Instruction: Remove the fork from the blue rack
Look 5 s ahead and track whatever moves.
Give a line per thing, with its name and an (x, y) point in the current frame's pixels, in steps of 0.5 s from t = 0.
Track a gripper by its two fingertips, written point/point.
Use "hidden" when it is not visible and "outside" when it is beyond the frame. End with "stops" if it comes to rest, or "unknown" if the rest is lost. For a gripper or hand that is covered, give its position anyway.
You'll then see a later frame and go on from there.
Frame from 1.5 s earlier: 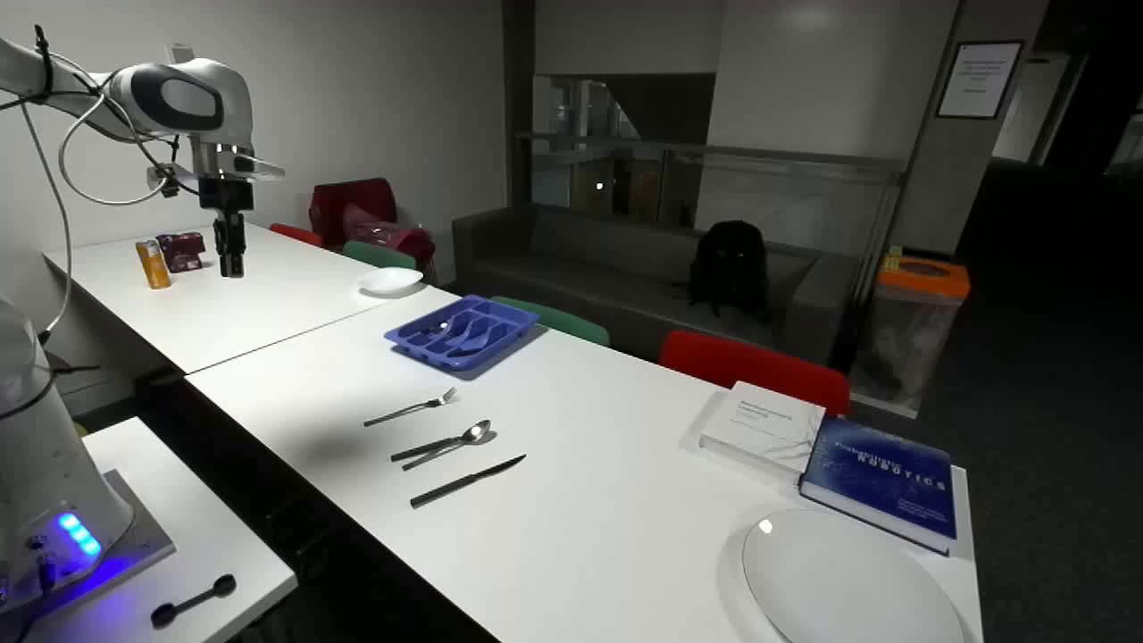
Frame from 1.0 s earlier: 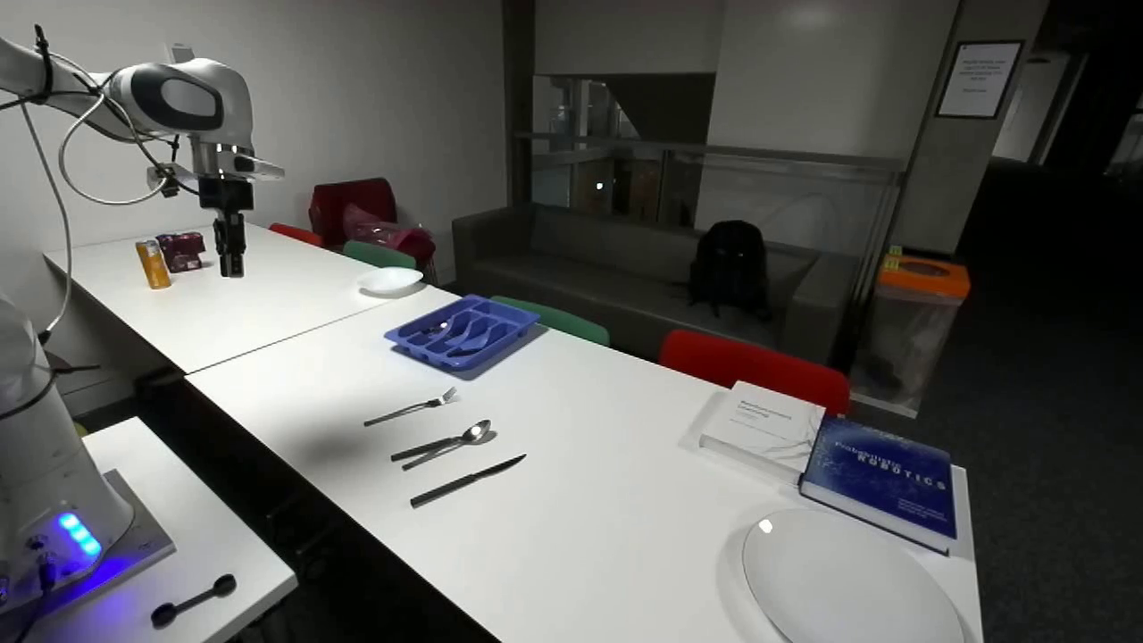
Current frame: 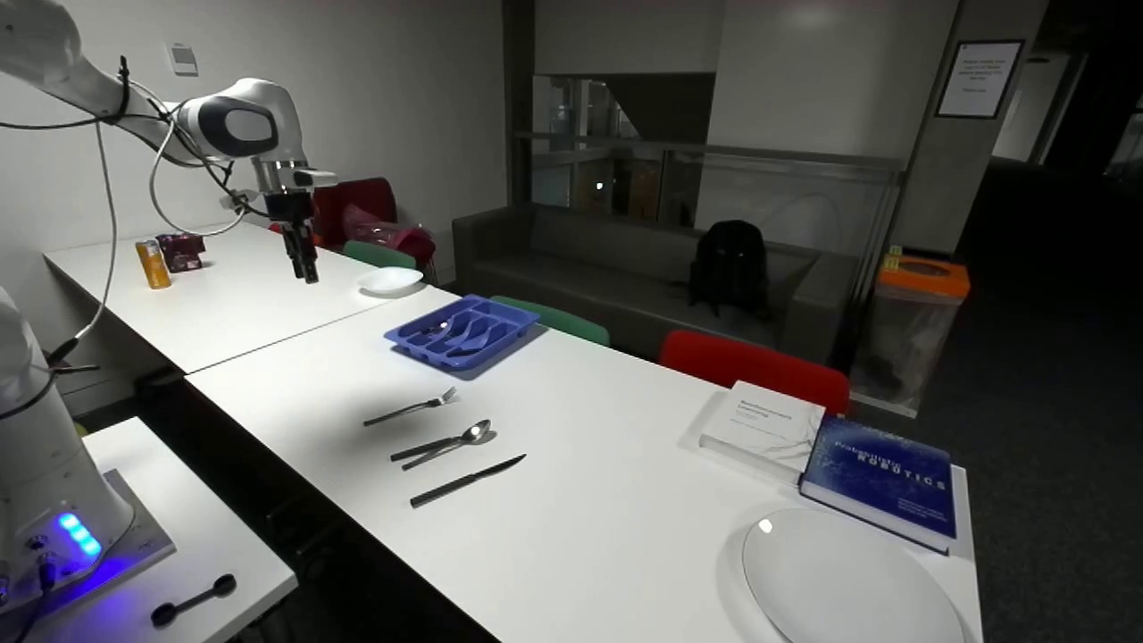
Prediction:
gripper: (313, 284)/(304, 279) (359, 266)/(345, 266) (390, 264)/(366, 265) (395, 262)/(367, 261) (403, 261)/(376, 262) (442, 273)/(414, 275) (456, 291)/(428, 289) (462, 298)/(435, 296) (469, 310)/(444, 306) (477, 316)/(453, 312) (477, 325)/(453, 320)

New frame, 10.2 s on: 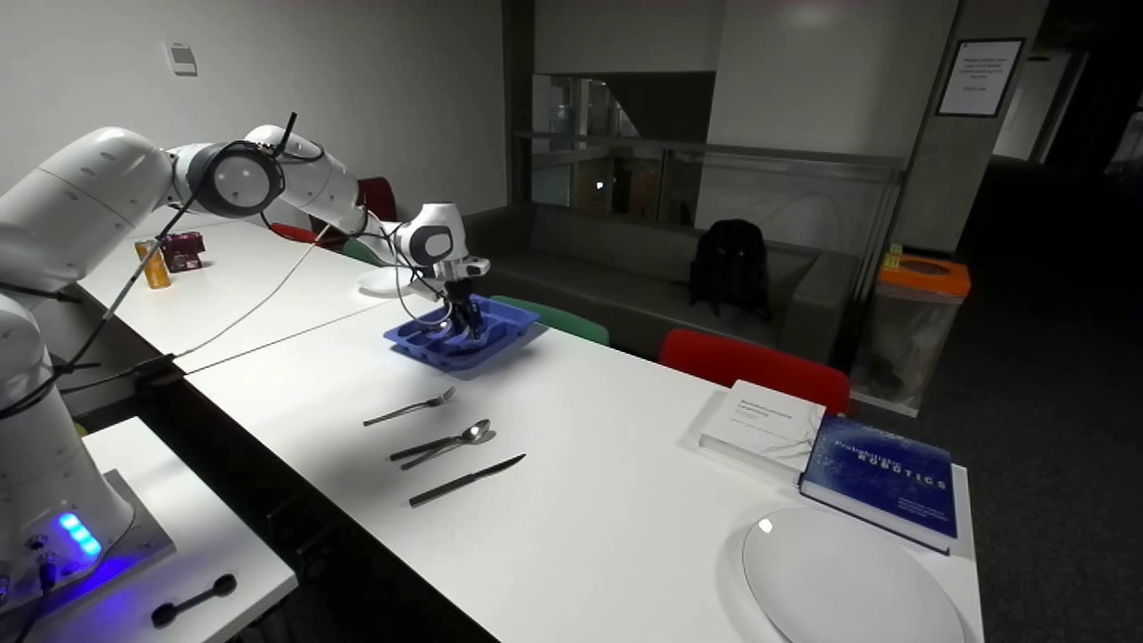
silver fork: (468, 341) (468, 341) (470, 342) (472, 343) (473, 333) (470, 324) (462, 331) (453, 339) (441, 349) (422, 365) (404, 380)
gripper: (477, 341)/(460, 334) (482, 349)/(465, 341) (484, 352)/(467, 343) (479, 355)/(471, 351) (477, 351)/(474, 350) (474, 315)/(471, 314) (465, 308)/(462, 307) (460, 332)/(457, 331) (442, 357)/(441, 355) (419, 374)/(418, 370) (405, 387)/(404, 383)

